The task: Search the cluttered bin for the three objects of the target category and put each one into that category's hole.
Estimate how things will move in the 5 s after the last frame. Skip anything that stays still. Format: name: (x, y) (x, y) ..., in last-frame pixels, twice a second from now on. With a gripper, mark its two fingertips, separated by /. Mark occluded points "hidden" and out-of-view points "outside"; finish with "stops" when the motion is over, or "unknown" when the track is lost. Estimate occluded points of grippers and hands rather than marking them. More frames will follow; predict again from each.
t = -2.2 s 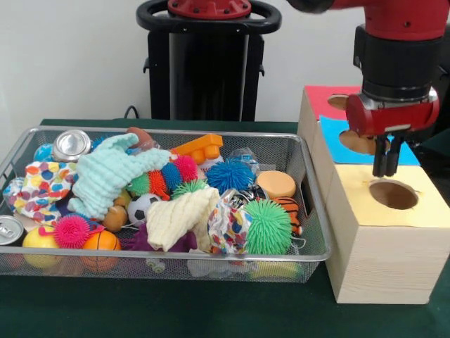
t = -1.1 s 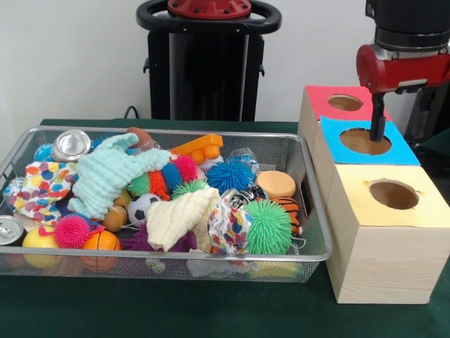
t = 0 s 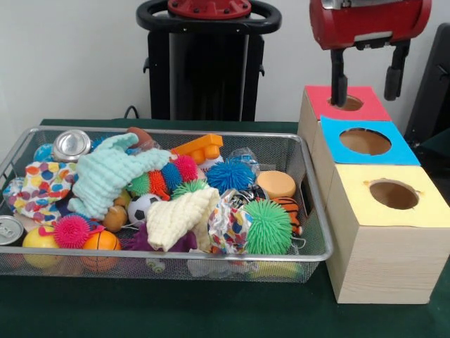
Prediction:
gripper: (379, 99)/(341, 105) (366, 111)/(325, 118) (339, 146)/(296, 155) (308, 178)/(264, 188) (280, 198)/(235, 210) (260, 195)/(212, 208) (260, 192)/(212, 205) (271, 193)/(224, 207) (260, 213)/(213, 226) (256, 216)/(210, 231) (255, 225)/(210, 240)

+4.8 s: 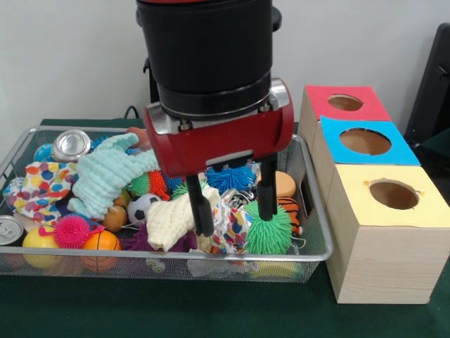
gripper: (256, 222)/(211, 236) (238, 231)/(194, 246) (207, 238)/(165, 255) (215, 226)/(177, 243) (233, 204)/(198, 222) (248, 193)/(215, 211) (250, 196)/(217, 214) (250, 196)/(217, 215) (250, 199)/(217, 217) (251, 202)/(217, 220) (248, 209)/(214, 227)

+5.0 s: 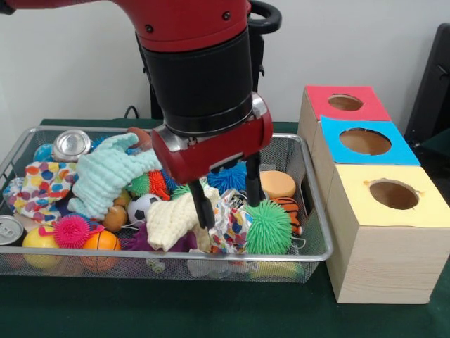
gripper: (248, 213)/(215, 232) (248, 225)/(216, 244) (228, 229)/(200, 245) (200, 237)/(200, 237) (205, 233)/(205, 233) (223, 219)/(191, 237) (232, 208)/(202, 226) (238, 206)/(208, 223) (246, 210)/(218, 227) (251, 213)/(224, 230) (245, 214)/(218, 231)

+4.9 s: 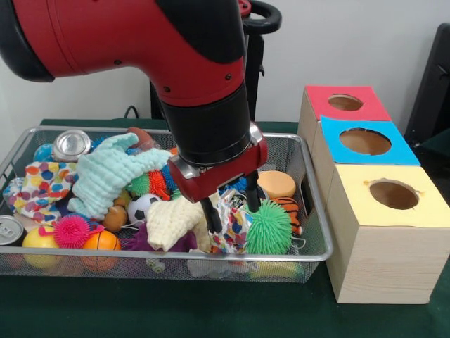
polka-dot cloth: (229, 230) (229, 230) (229, 230) (230, 229) (233, 227) (237, 225) (240, 228) (238, 233) (237, 232) (232, 230) (232, 229)
gripper: (250, 214)/(223, 231) (238, 215)/(210, 232) (226, 216)/(197, 233) (229, 213)/(202, 230) (245, 201)/(221, 217) (252, 190)/(231, 207) (241, 204)/(241, 204) (242, 213)/(242, 213) (238, 211)/(238, 211) (234, 203)/(234, 203) (255, 185)/(255, 185)

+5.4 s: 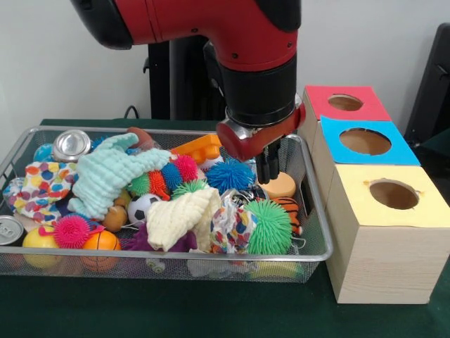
polka-dot cloth: (232, 229) (232, 229) (232, 229) (232, 229) (232, 229) (232, 229) (232, 229) (232, 229) (228, 229) (221, 227) (221, 224)
gripper: (269, 181)/(269, 181) (267, 194)/(267, 194) (261, 200)/(247, 209) (259, 204)/(231, 221) (255, 214)/(226, 231) (242, 229)/(213, 245) (241, 237)/(213, 253) (242, 238)/(214, 254) (240, 234)/(213, 250) (228, 216)/(203, 232) (209, 207)/(209, 207)

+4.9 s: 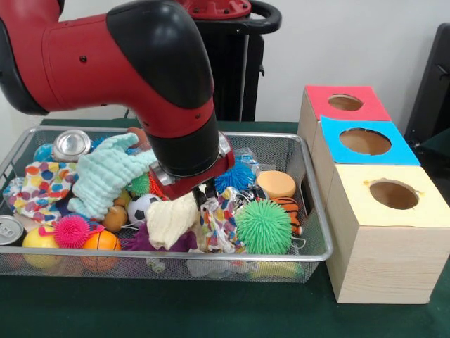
polka-dot cloth: (220, 225) (223, 221) (230, 218) (245, 217) (262, 220) (267, 222) (263, 221) (255, 217) (258, 211) (276, 205) (311, 197)
gripper: (209, 209)/(209, 209) (212, 203)/(212, 203) (219, 195)/(219, 195) (242, 191)/(242, 191) (273, 192)/(273, 192) (290, 197)/(290, 197) (276, 197)/(276, 197) (260, 191)/(260, 191) (264, 178)/(264, 178) (289, 160)/(289, 160) (312, 142)/(312, 142)

